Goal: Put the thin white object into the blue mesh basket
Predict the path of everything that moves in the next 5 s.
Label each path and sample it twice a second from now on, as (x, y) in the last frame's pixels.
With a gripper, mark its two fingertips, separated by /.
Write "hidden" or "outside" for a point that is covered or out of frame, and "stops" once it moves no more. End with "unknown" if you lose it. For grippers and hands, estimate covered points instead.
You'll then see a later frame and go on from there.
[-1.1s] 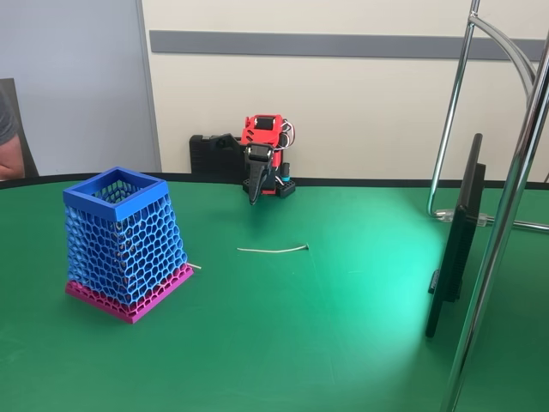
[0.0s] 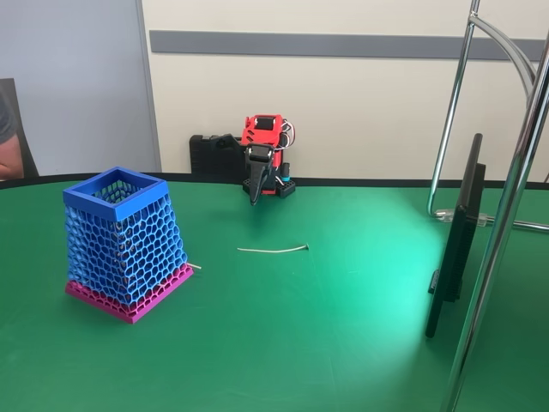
thin white candle wick: (274, 251) (274, 251) (274, 251) (274, 251) (274, 251) (274, 251) (274, 251) (274, 251) (267, 241) (252, 217) (236, 193)
black robot gripper: (252, 204)/(253, 205) (260, 203)/(260, 204) (269, 207)/(269, 208) (277, 222)/(278, 221) (288, 235)/(287, 234) (297, 244)/(295, 242) (300, 247)/(298, 244) (304, 250)/(301, 247) (300, 242)/(298, 239) (287, 217)/(286, 216) (274, 192)/(275, 192)

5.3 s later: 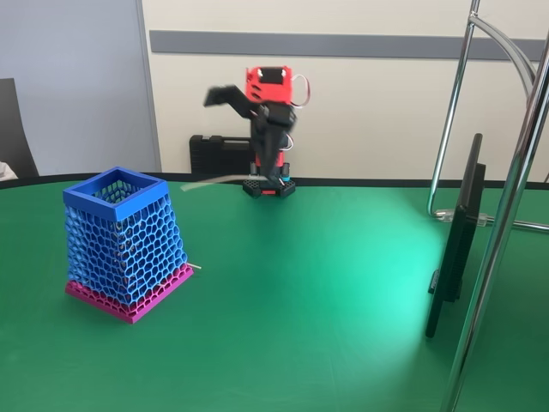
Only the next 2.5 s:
black robot gripper: (266, 178)/(268, 179) (216, 163)/(223, 168) (167, 147)/(178, 157) (118, 132)/(133, 146) (190, 129)/(197, 141) (237, 158)/(240, 162)

